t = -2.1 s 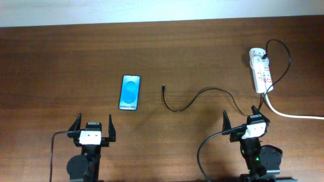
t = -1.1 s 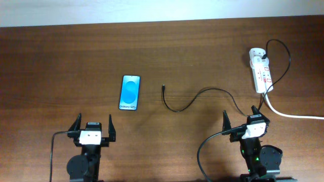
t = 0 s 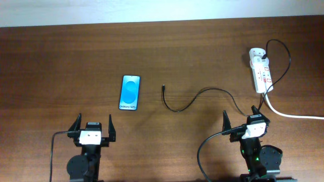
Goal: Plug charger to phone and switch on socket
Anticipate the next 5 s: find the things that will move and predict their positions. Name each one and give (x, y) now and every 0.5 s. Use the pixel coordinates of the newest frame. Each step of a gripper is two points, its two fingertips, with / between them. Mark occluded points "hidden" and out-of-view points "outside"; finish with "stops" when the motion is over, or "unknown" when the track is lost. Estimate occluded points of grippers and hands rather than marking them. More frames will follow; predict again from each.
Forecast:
robot's left gripper: (81, 115)/(109, 116) (81, 115)/(109, 116) (81, 115)/(109, 116) (81, 115)/(109, 116) (81, 115)/(109, 116) (81, 115)/(109, 116) (76, 114)/(105, 113) (75, 101)/(104, 102) (88, 76)/(114, 81) (104, 64)/(127, 68) (124, 73)/(145, 77)

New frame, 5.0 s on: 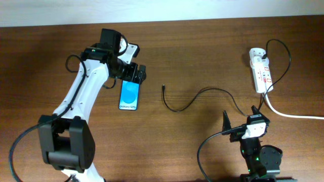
blue-screen smartphone: (130, 93) (130, 93) (130, 93) (130, 93) (130, 93) (130, 93) (130, 93) (130, 93) (130, 93) (130, 91) (130, 85)
robot's left gripper: (124, 73)/(145, 77) (116, 76)/(139, 74) (116, 76)/(139, 74) (113, 75)/(136, 73) (116, 87)/(138, 85) (120, 91)/(142, 91) (119, 89)/(141, 89) (120, 90)/(142, 90) (120, 90)/(142, 90) (122, 92)/(140, 91) (123, 92)/(139, 91)

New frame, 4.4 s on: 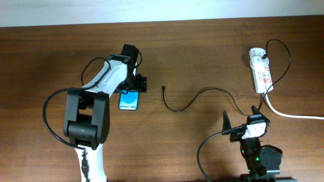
blue-screen smartphone: (130, 93) (130, 86) (130, 80) (133, 76) (137, 71) (141, 68) (147, 67) (152, 67) (159, 71) (166, 79) (168, 80)
robot's left gripper: (121, 92)/(142, 91) (123, 92)/(140, 91) (122, 82)/(139, 82) (126, 74)/(143, 71) (132, 75)/(142, 60) (134, 75)/(142, 59) (143, 73)/(149, 55) (152, 66)/(154, 46) (160, 83)/(166, 65) (162, 86)/(169, 69) (162, 87)/(169, 70)
robot's right gripper: (225, 111)/(252, 106) (225, 111)/(252, 106) (225, 111)/(252, 106) (225, 111)/(252, 106) (226, 111)/(253, 106) (223, 111)/(248, 106) (221, 96)/(245, 94) (211, 87)/(232, 88) (179, 79)/(193, 82) (165, 79)/(174, 80) (169, 79)/(172, 79)

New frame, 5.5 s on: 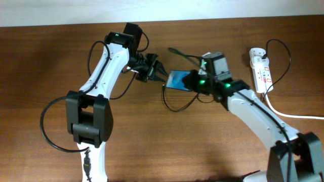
blue-screen smartphone: (182, 81) (183, 52) (176, 43) (169, 45) (167, 42) (157, 39) (139, 39) (129, 39) stops
robot's left gripper: (165, 80)/(168, 75) (166, 45)/(167, 38) (167, 45)/(168, 38) (166, 39)/(167, 36) (167, 36)/(168, 35) (140, 30)/(140, 30) (129, 35)/(129, 34) stops
robot's right gripper: (185, 79)/(185, 79) (202, 42)/(202, 43) (172, 44)/(172, 44) (168, 45)/(168, 45) (167, 44)/(167, 49) (173, 44)/(182, 61) (183, 85)/(200, 94) (171, 88)/(181, 91) (163, 91)/(169, 93) (160, 90)/(163, 91) (169, 90)/(169, 90)

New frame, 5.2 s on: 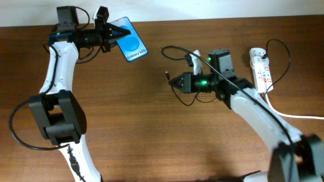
blue-screen smartphone: (129, 39) (146, 44) (150, 45) (154, 47) (154, 47) (155, 47) (156, 47) (157, 47) (158, 48) (160, 49) (155, 54)
black charger cable: (232, 92) (227, 89) (227, 88) (227, 87) (227, 87) (227, 87) (227, 87) (228, 86) (228, 86) (229, 87) (228, 89)
robot's left gripper: (130, 33)/(130, 33) (147, 37)/(147, 37) (154, 39)/(154, 38) (156, 40)/(156, 39) (156, 40)/(156, 39) (157, 40)/(157, 40) (159, 40)/(158, 40) (159, 40)/(159, 40) (160, 42)/(160, 41) (162, 40)/(162, 40) (148, 63)/(149, 63)
robot's right gripper: (170, 82)/(171, 82) (162, 90)/(162, 90) (162, 82)/(162, 82) (164, 80)/(164, 80) (164, 79)/(164, 79) (164, 80)/(164, 80) (164, 80)/(164, 80) (168, 77)/(168, 77) (167, 78)/(167, 78) (168, 77)/(175, 79) (186, 77)/(197, 82)

